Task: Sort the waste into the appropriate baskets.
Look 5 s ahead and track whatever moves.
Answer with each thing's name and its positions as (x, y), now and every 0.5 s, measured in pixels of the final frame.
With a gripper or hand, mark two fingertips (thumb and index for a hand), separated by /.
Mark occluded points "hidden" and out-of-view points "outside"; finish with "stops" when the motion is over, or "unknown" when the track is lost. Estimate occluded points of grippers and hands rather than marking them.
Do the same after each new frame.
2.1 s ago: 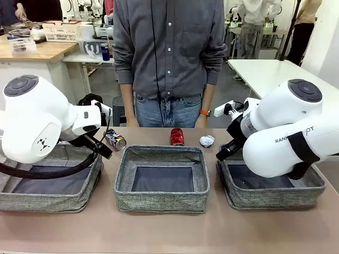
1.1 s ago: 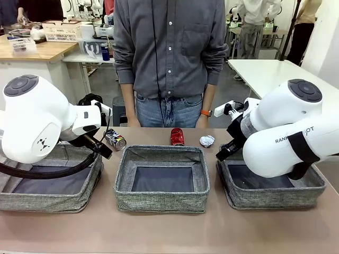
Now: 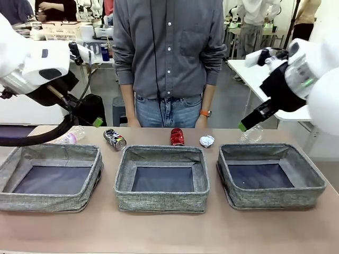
hand on the left: (141, 131)/(137, 139) (143, 129)/(139, 136) (145, 128)/(141, 133) (148, 126)/(143, 130) (143, 112)/(128, 122) (139, 113)/(122, 124) stops
robot's left gripper: (99, 123)/(77, 109) (66, 109)/(72, 112) (22, 82)/(44, 102) (19, 81)/(41, 102) (20, 82)/(42, 103) (19, 82)/(42, 103) (33, 80)/(48, 101) (123, 88)/(109, 111) (122, 85)/(108, 109) (116, 116)/(97, 132) (118, 123)/(96, 136)
robot's right gripper: (261, 114)/(241, 127) (275, 116)/(265, 103) (285, 100)/(290, 67) (285, 103)/(288, 71) stops

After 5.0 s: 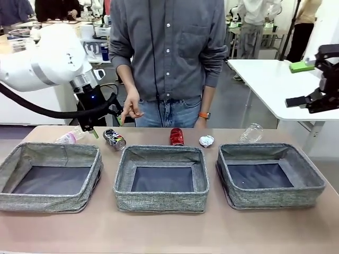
black Pepsi can: (115, 139) (115, 139) (115, 139) (115, 139) (116, 140) (116, 140) (115, 140) (110, 132) (97, 128) (77, 139) (80, 134)
hand on the left: (139, 114)/(121, 125) (139, 114)/(123, 123) (139, 114)/(125, 121) (139, 114)/(126, 121) (140, 115)/(127, 121) (140, 115)/(128, 121) (140, 115)/(128, 121) (140, 115)/(129, 123) (139, 120)/(131, 127) (131, 127)/(127, 134) (127, 129)/(123, 136)
hand on the right: (194, 133)/(197, 141) (194, 133)/(197, 141) (194, 133)/(197, 141) (194, 133)/(197, 141) (194, 133)/(197, 141) (194, 133)/(197, 141) (194, 133)/(197, 141) (193, 133)/(196, 140) (191, 132)/(194, 140) (186, 131)/(189, 139) (185, 130)/(189, 138)
robot's left gripper: (118, 123)/(96, 136) (121, 130)/(100, 141) (122, 134)/(101, 144) (124, 134)/(105, 144) (123, 135)/(105, 145) (117, 142)/(114, 144) (116, 141)/(112, 143) (117, 139)/(107, 144) (105, 126)/(92, 132) (81, 150)/(67, 151) (75, 156)/(63, 155)

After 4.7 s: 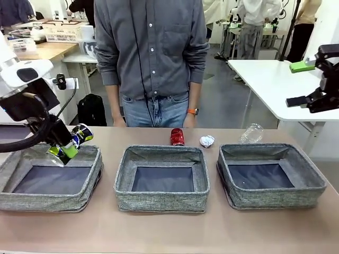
black Pepsi can: (70, 145) (86, 127) (110, 105) (143, 68) (157, 45) (155, 51) (164, 46) (166, 41) stops
hand on the left: (126, 129)/(122, 136) (128, 129)/(124, 137) (135, 130)/(131, 138) (142, 131)/(137, 139) (142, 131)/(137, 139) (141, 130)/(137, 138) (141, 130)/(137, 138) (142, 130)/(138, 138) (145, 129)/(140, 138) (156, 126)/(149, 136) (167, 122)/(157, 135)
hand on the right: (183, 130)/(186, 138) (187, 131)/(190, 138) (193, 131)/(197, 139) stops
robot's left gripper: (75, 156)/(65, 154) (77, 155)/(65, 153) (113, 121)/(107, 114) (167, 55)/(148, 59) (178, 43)/(157, 49) (177, 56)/(151, 62) (190, 42)/(164, 49) stops

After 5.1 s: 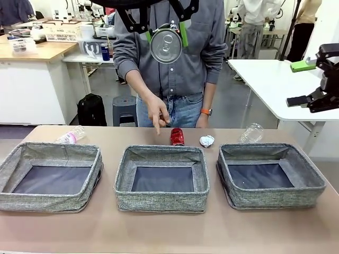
black Pepsi can: (167, 42) (167, 55) (167, 68) (167, 100) (166, 136) (165, 173) (162, 181) stops
hand on the left: (169, 122)/(159, 134) (169, 124)/(158, 139) (168, 127)/(156, 143) (168, 128)/(156, 143) (167, 128)/(156, 143) (166, 128)/(156, 143) (166, 126)/(154, 141) (142, 125)/(136, 132) (130, 130)/(126, 137) (127, 129)/(123, 137) (123, 129)/(120, 137)
hand on the right: (196, 131)/(199, 139) (196, 131)/(199, 139) (196, 131)/(200, 139) (196, 131)/(200, 139) (196, 131)/(199, 139) (196, 131)/(199, 139) (195, 131)/(198, 139) (191, 131)/(194, 139) (183, 130)/(186, 138) stops
robot's left gripper: (192, 41)/(166, 49) (192, 41)/(166, 49) (191, 60)/(166, 66) (177, 131)/(159, 134) (179, 147)/(164, 150) (182, 144)/(161, 149) (185, 141)/(156, 147) (185, 135)/(156, 140) (148, 77)/(135, 102) (63, 58)/(78, 94) (81, 65)/(90, 100)

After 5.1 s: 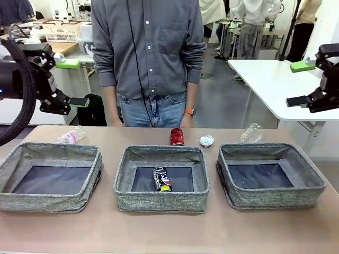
hand on the left: (122, 129)/(119, 137) (131, 130)/(127, 138) (135, 130)/(130, 138) stops
hand on the right: (181, 130)/(184, 138) (185, 131)/(189, 139) (188, 127)/(192, 131) (174, 103)/(181, 119) (171, 103)/(180, 120) (169, 104)/(179, 121) stops
robot's right gripper: (286, 103)/(289, 70) (286, 103)/(289, 70) (286, 103)/(289, 70) (286, 103)/(289, 70) (286, 103)/(289, 70) (275, 105)/(273, 76) (207, 120)/(182, 112) (205, 126)/(180, 123) (208, 126)/(183, 122) (189, 130)/(166, 127) (184, 134)/(162, 133)

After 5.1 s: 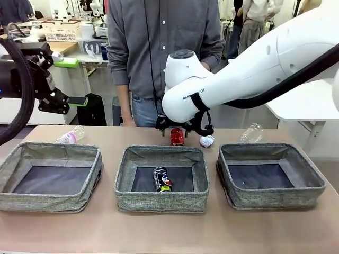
red soda can: (177, 138) (177, 138) (177, 138) (177, 138) (177, 138) (177, 137) (178, 136) (184, 137) (194, 138) (204, 139) (188, 124)
hand on the left: (136, 130)/(131, 138) (136, 130)/(131, 138) (136, 130)/(131, 138) (136, 130)/(132, 138) (136, 130)/(132, 138) (136, 130)/(132, 138) (137, 130)/(132, 138) (134, 130)/(130, 138) (130, 130)/(126, 137) (126, 130)/(122, 137) (126, 130)/(122, 138)
hand on the right: (168, 103)/(177, 120) (168, 103)/(177, 120) (167, 103)/(177, 120) (167, 103)/(177, 120) (167, 103)/(177, 120) (167, 103)/(177, 120) (167, 103)/(177, 119) (173, 108)/(181, 123) (181, 118)/(187, 129) (190, 128)/(193, 136) (189, 129)/(192, 137)
robot's right gripper: (185, 134)/(164, 132) (189, 137)/(168, 135) (187, 140)/(167, 138) (186, 139)/(167, 138) (181, 141)/(171, 140) (179, 140)/(172, 139) (179, 139)/(172, 138) (193, 127)/(186, 126) (204, 128)/(195, 125) (203, 141)/(192, 139) (189, 125)/(177, 124)

